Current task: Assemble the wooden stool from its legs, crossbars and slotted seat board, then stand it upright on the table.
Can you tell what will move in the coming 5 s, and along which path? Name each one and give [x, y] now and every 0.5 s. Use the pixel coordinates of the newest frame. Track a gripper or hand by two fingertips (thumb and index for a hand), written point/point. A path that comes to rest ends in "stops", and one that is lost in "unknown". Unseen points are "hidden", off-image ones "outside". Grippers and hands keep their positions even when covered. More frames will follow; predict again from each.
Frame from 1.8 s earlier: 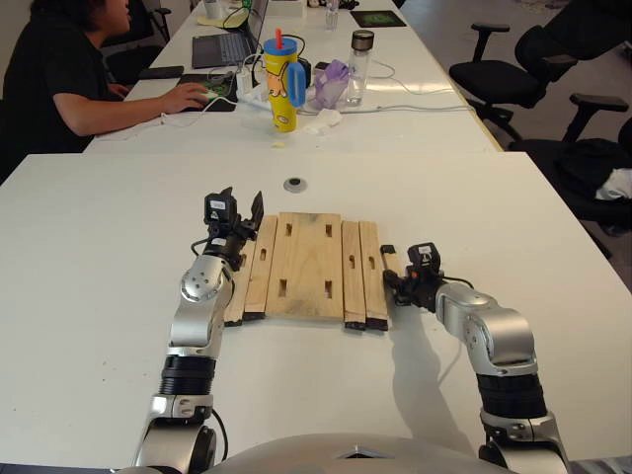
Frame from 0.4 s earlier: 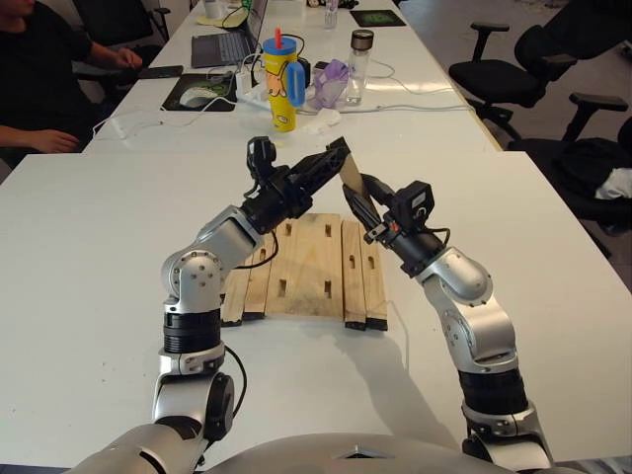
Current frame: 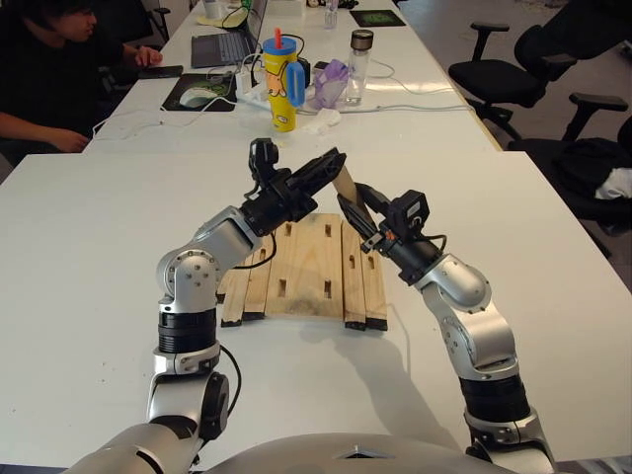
short wooden crossbar with black ends: [350, 191] [343, 188] [245, 199] [242, 220] [241, 232] [245, 230] [250, 229] [259, 230] stops
left gripper: [336, 148]/[346, 155] [326, 151]/[334, 156] [215, 166]/[225, 175] [215, 192]/[224, 200] [217, 206]/[226, 213] [224, 201]/[232, 208] [235, 200]/[242, 204] [251, 207]/[259, 207] [247, 171]/[265, 173] [241, 139]/[269, 142] [227, 146]/[258, 148]
right gripper: [338, 194]/[355, 183] [335, 199]/[353, 186] [409, 197]/[428, 191] [406, 192]/[424, 186] [401, 190]/[419, 185] [393, 192]/[411, 187] [382, 195]/[400, 189] [375, 199]/[392, 192] [371, 200]/[388, 193] [367, 200]/[384, 193] [363, 198]/[381, 191]
hand on the left: [78, 139]/[89, 143] [126, 67]/[132, 73] [166, 62]/[173, 69] [164, 62]/[171, 69] [163, 62]/[170, 69] [163, 63]/[170, 70] [140, 47]/[145, 45] [132, 45]/[138, 41] [134, 47]/[140, 43] [132, 46]/[138, 41] [116, 35]/[123, 30]
hand on the right: [148, 63]/[159, 60] [147, 64]/[158, 62] [155, 56]/[165, 59] [153, 56]/[162, 58] [150, 56]/[160, 58] [147, 57]/[158, 58] [156, 56]/[168, 57] [176, 49]/[189, 46] [180, 46]/[193, 44] [179, 47]/[192, 46] [177, 52]/[188, 52]

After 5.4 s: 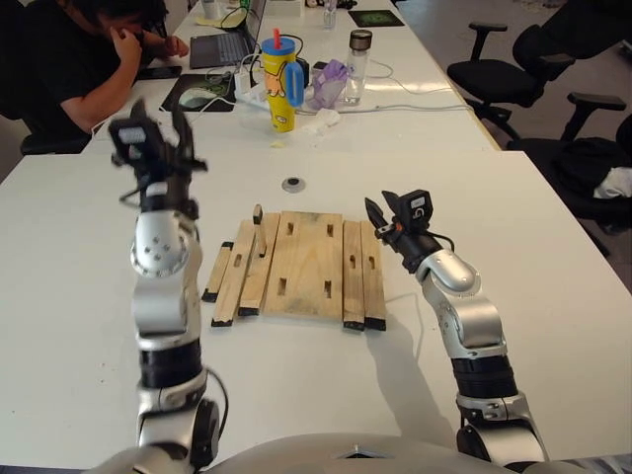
short wooden crossbar with black ends: [218, 272] [221, 271] [221, 271] [238, 248] [281, 190] [323, 133] [337, 127] [342, 133] [348, 140] [348, 146] [373, 170]
left gripper: [141, 98]/[177, 102] [177, 263]/[204, 263] [206, 272]/[222, 276] [230, 250]/[245, 256] [270, 191]/[287, 202] [311, 131]/[329, 148] [323, 125]/[342, 143] [329, 131]/[347, 150] [335, 138]/[352, 157] [334, 144]/[352, 162] [304, 125]/[333, 143]
right gripper: [365, 198]/[382, 191] [383, 193]/[401, 188] [386, 194]/[404, 189] [384, 174]/[401, 169] [378, 125]/[392, 120] [372, 76]/[384, 71] [374, 74]/[385, 68] [378, 84]/[388, 77] [381, 94]/[391, 86] [380, 100]/[389, 92] [398, 132]/[406, 125]
hand on the left: [116, 35]/[123, 30] [126, 37]/[133, 31] [141, 42]/[149, 41] [167, 49]/[175, 53] stops

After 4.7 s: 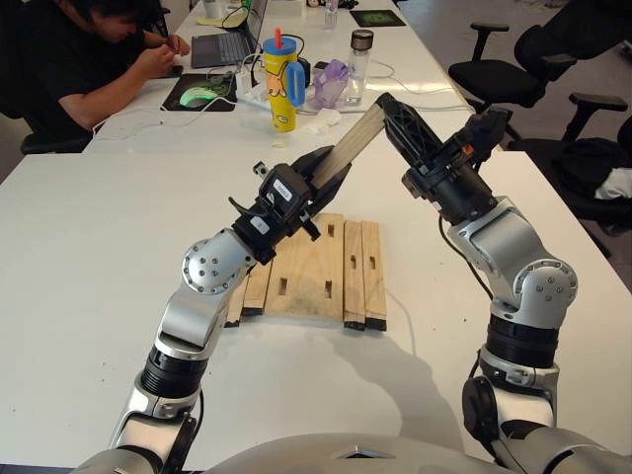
short wooden crossbar with black ends: [347, 149] [391, 185] [411, 234] [406, 237] [400, 240] stops
long slotted wooden leg: [373, 275] [373, 275] [373, 275] [373, 275] [373, 275] [377, 274] [385, 272] [387, 272] stops
left gripper: [334, 146]/[352, 164] [283, 112]/[320, 129] [281, 111]/[317, 126] [283, 108]/[319, 124] [285, 105]/[322, 121] [286, 103]/[322, 118] [282, 102]/[319, 117] [282, 101]/[320, 116] [282, 99]/[321, 114] [278, 103]/[318, 117] [277, 105]/[315, 118]
right gripper: [378, 102]/[388, 94] [411, 152]/[419, 146] [433, 209]/[442, 203] [426, 213]/[436, 207] [420, 216]/[429, 210] [413, 215]/[421, 210] [407, 210]/[416, 206] [409, 197]/[422, 194] [411, 185]/[428, 182] [413, 122]/[433, 119] [411, 111]/[430, 107]

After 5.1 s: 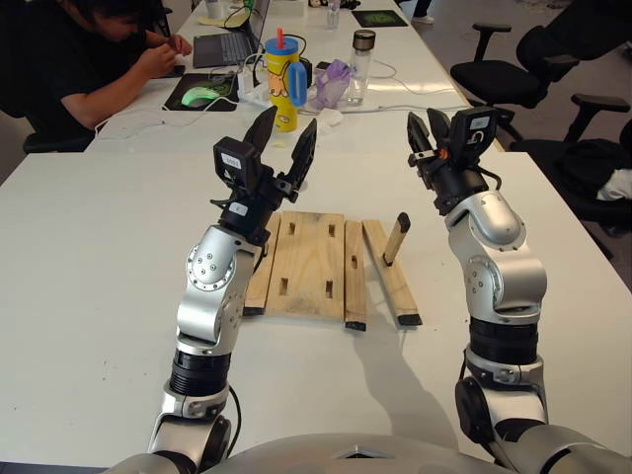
short wooden crossbar with black ends: [263, 231] [261, 231] [262, 232] [261, 231] [261, 231] [261, 231] [262, 193] [265, 130] [285, 105] [301, 108] [308, 130]
long slotted wooden leg: [241, 273] [240, 273] [241, 273] [240, 273] [239, 273] [239, 273] [234, 271] [225, 268] stops
long slotted wooden leg: [262, 264] [262, 264] [262, 264] [262, 264] [262, 264] [262, 264] [273, 229] [292, 170] [332, 148] [358, 151] [362, 175]
left gripper: [276, 106]/[315, 118] [273, 103]/[313, 117] [272, 103]/[311, 115] [234, 105]/[280, 119] [229, 171]/[266, 183] [249, 215]/[270, 221] [246, 165]/[264, 171] [235, 80]/[257, 93] [238, 32]/[269, 48] [244, 26]/[280, 42] [261, 44]/[294, 62]
right gripper: [410, 112]/[430, 108] [385, 160]/[402, 157] [380, 170]/[395, 167] [418, 113]/[438, 108] [448, 94]/[469, 92] [441, 119]/[460, 119] [426, 126]/[440, 124] [414, 126]/[421, 121] [399, 127]/[414, 115] [401, 119]/[433, 105] [399, 122]/[422, 112]
hand on the left: [168, 48]/[176, 53] [166, 48]/[174, 53] [168, 50]/[176, 55] [166, 49]/[174, 54] [165, 48]/[173, 53] [166, 48]/[174, 53] [166, 48]/[174, 53] [166, 48]/[174, 53] outside outside [120, 38]/[128, 32]

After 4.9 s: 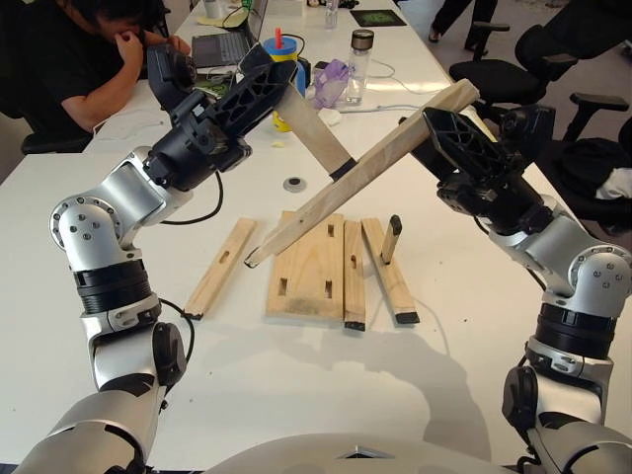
short wooden crossbar with black ends: [310, 127] [301, 141] [327, 192] [332, 184] [321, 204] [306, 229] [297, 238] [294, 255] [296, 242] [299, 233] [303, 227]
long slotted wooden leg: [362, 173] [360, 183] [385, 217] [391, 204] [376, 215] [359, 234] [351, 237] [348, 250] [347, 239] [348, 229] [351, 219]
slotted wooden seat board: [307, 264] [307, 264] [307, 264] [307, 264] [306, 262] [304, 261] [303, 261] [306, 263] [305, 253] [304, 246] [303, 243]
long slotted wooden leg: [354, 275] [354, 275] [354, 275] [354, 275] [352, 275] [352, 275] [352, 275] [352, 275] [352, 275] [356, 269] [365, 256]
left gripper: [260, 44]/[296, 64] [269, 43]/[285, 52] [223, 144]/[232, 144] [292, 255]/[296, 273] [317, 296]/[318, 320] [314, 294]/[314, 319] [313, 294]/[313, 319] [315, 294]/[317, 319] [314, 283]/[321, 305] [315, 270]/[326, 290] [319, 252]/[332, 273]
right gripper: [400, 120]/[425, 110] [396, 126]/[411, 120] [412, 166]/[418, 171] [415, 154]/[419, 163] [394, 170]/[393, 187] [369, 193]/[366, 214] [357, 197]/[354, 223] [351, 217]/[348, 248] [374, 244]/[365, 271] [386, 259]/[378, 280] [381, 253]/[383, 266]
hand on the left: [120, 39]/[128, 33] [120, 38]/[127, 32] [125, 38]/[133, 32] [149, 56]/[157, 61] [153, 64]/[161, 73] [151, 64]/[160, 73] [147, 65]/[156, 75] [126, 54]/[134, 47] [120, 53]/[121, 46] [119, 52]/[118, 45] [126, 51]/[128, 45]
hand on the right: [177, 47]/[188, 51] [176, 51]/[189, 55] [176, 62]/[187, 63] [176, 60]/[187, 62] [173, 60]/[185, 62] [171, 61]/[183, 63] [171, 61]/[184, 62] [178, 68]/[190, 70] stops

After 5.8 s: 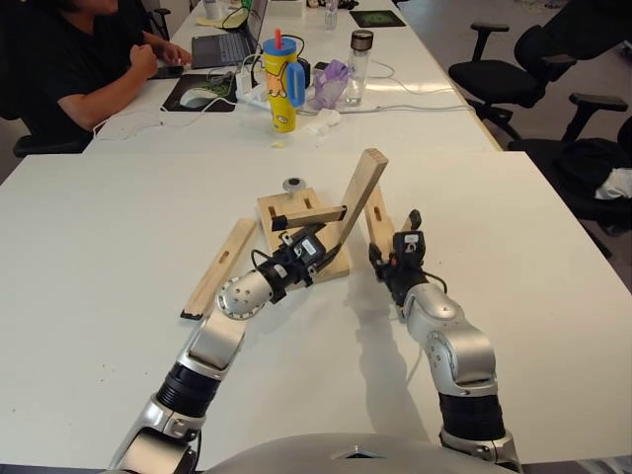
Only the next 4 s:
long slotted wooden leg: [381, 235] [346, 157] [316, 106] [306, 166] [296, 216] [281, 231] [233, 247] [225, 218] [243, 222]
left gripper: [325, 224]/[341, 246] [299, 204]/[309, 229] [278, 185]/[282, 210] [277, 169]/[277, 185] [276, 161]/[273, 169] [261, 188]/[260, 196] [214, 220]/[220, 228] [211, 192]/[220, 205] [236, 198]/[245, 216]
right gripper: [372, 245]/[391, 244] [355, 201]/[374, 195] [341, 174]/[358, 167] [345, 214]/[346, 222] [347, 248]/[336, 268] [343, 255]/[332, 277] [335, 265]/[321, 290] [321, 261]/[307, 291] [315, 263]/[302, 293]
hand on the left: [136, 49]/[145, 45] [138, 52]/[147, 48] [138, 53]/[147, 49] [130, 51]/[135, 46] [123, 49]/[125, 43] stops

